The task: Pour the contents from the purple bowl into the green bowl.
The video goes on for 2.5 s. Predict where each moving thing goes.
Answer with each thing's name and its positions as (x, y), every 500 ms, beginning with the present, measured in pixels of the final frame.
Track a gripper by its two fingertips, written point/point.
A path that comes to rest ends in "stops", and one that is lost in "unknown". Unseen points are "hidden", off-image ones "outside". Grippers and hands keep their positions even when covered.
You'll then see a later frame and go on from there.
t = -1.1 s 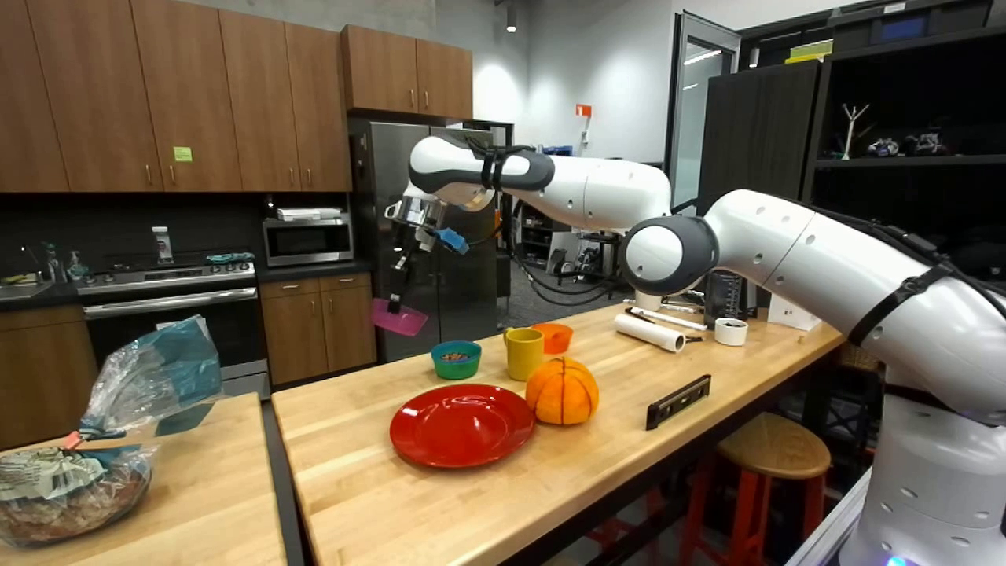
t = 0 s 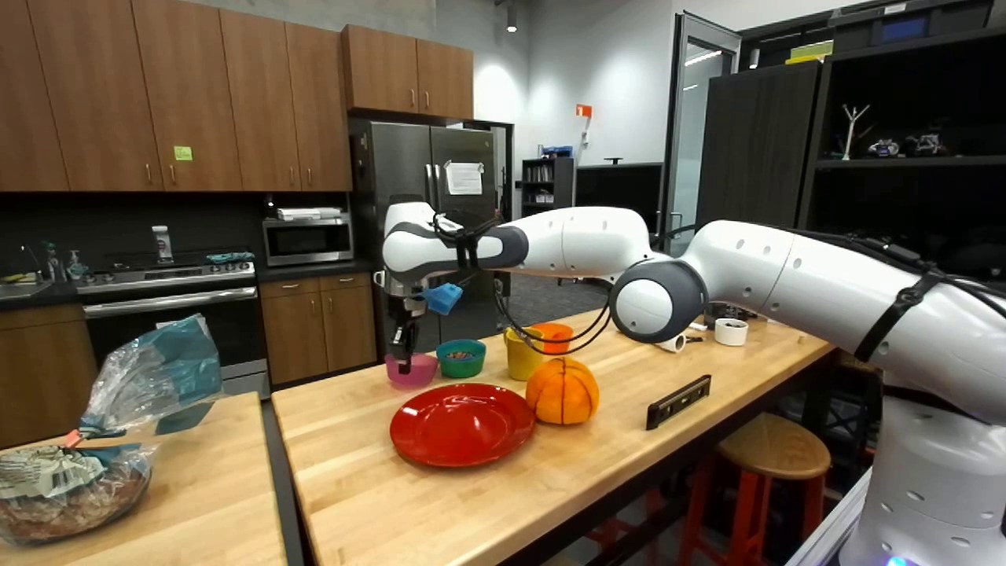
gripper: (406, 372)/(406, 372) (399, 373)/(396, 376) (395, 347)/(386, 359) (402, 306)/(390, 321) (438, 296)/(431, 306) (466, 292)/(461, 295)

